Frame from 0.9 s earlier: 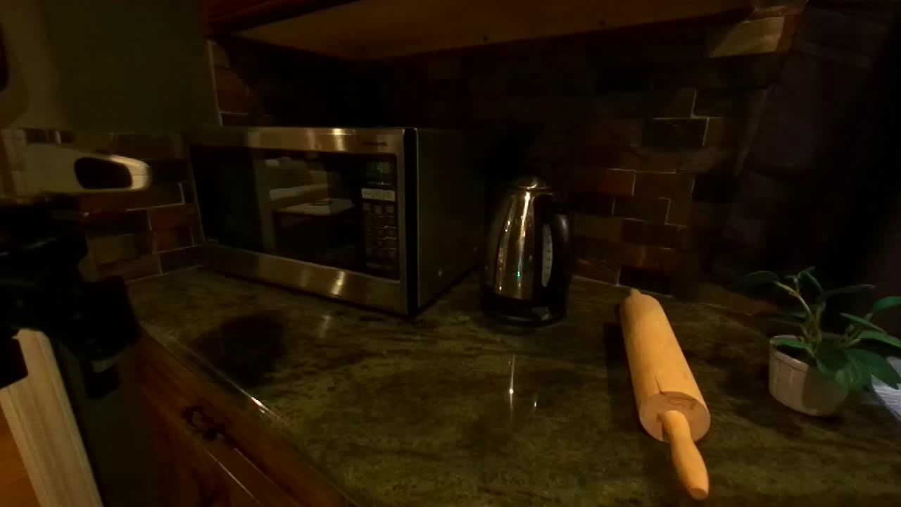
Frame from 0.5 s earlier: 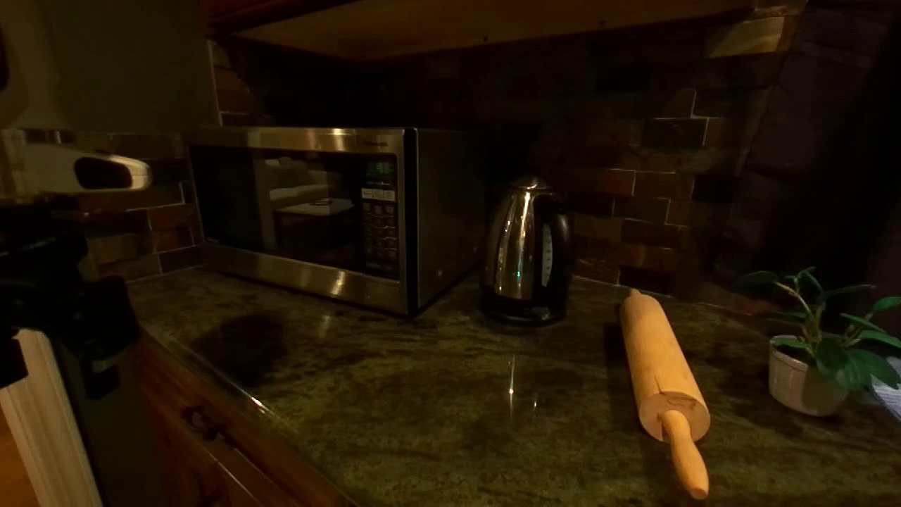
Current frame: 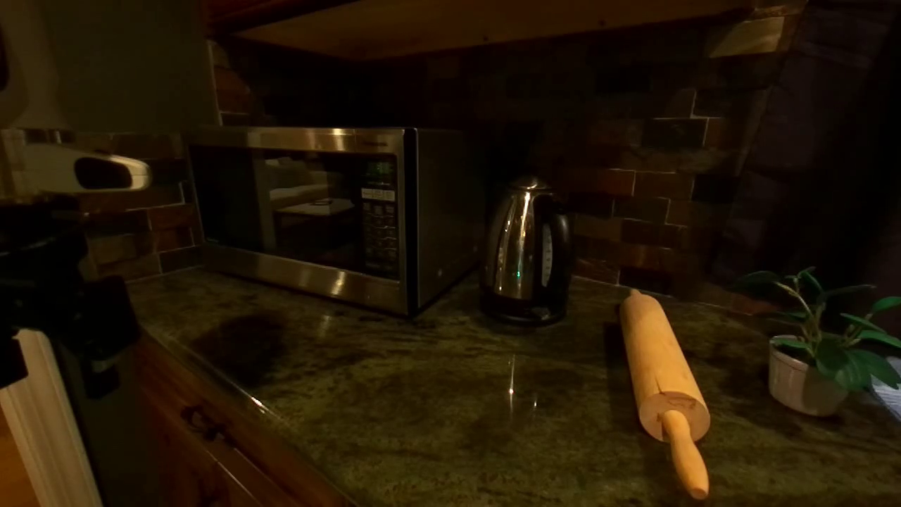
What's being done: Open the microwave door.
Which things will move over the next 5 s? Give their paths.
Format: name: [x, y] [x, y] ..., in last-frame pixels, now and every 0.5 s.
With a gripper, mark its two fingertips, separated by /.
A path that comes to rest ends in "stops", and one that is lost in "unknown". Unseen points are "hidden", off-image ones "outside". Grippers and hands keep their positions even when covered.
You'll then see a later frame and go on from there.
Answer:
gripper: [103, 392]/[17, 383] [103, 392]/[17, 383] [137, 368]/[61, 358] [255, 323]/[206, 316] [318, 312]/[303, 309] [336, 319]/[336, 319] [338, 316]/[337, 316] [344, 299]/[343, 299] [348, 298]/[348, 298] [360, 304]/[359, 304] [376, 305]/[376, 305]

